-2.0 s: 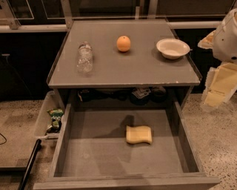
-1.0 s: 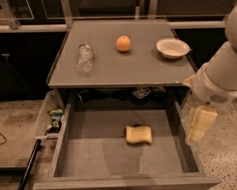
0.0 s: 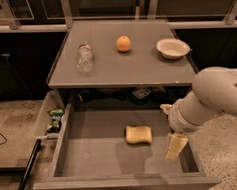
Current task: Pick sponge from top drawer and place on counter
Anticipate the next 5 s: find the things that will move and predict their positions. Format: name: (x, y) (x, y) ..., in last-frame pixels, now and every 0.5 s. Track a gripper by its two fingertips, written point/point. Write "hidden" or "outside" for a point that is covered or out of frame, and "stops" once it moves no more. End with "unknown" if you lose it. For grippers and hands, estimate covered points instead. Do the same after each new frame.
yellow sponge: (139, 135) (139, 135) (139, 135) (139, 135) (139, 135) (139, 135) (139, 135) (139, 135) (138, 135) (138, 135) (143, 128)
robot gripper: (168, 161)/(160, 106) (159, 162)/(154, 112) (153, 161)/(152, 115) (150, 162)/(152, 117) (146, 160)/(150, 117) (143, 156)/(146, 116) (140, 154)/(143, 117) (138, 148)/(138, 123) (136, 144)/(138, 125) (137, 144)/(139, 125) (142, 137)/(143, 117)

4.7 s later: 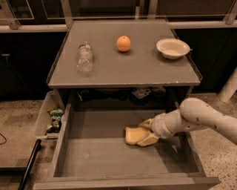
yellow sponge: (138, 135) (145, 124) (152, 113) (161, 95) (166, 85) (160, 74) (151, 64) (145, 55) (143, 56) (139, 59) (138, 61)
robot gripper: (137, 144)/(139, 125) (144, 133)/(145, 113) (151, 122)/(152, 101) (159, 106)/(161, 82) (163, 96)/(165, 71) (158, 85)/(160, 62) (150, 73)/(152, 53) (145, 63)/(147, 45) (141, 63)/(147, 47) (137, 66)/(144, 52) (136, 67)/(143, 53)

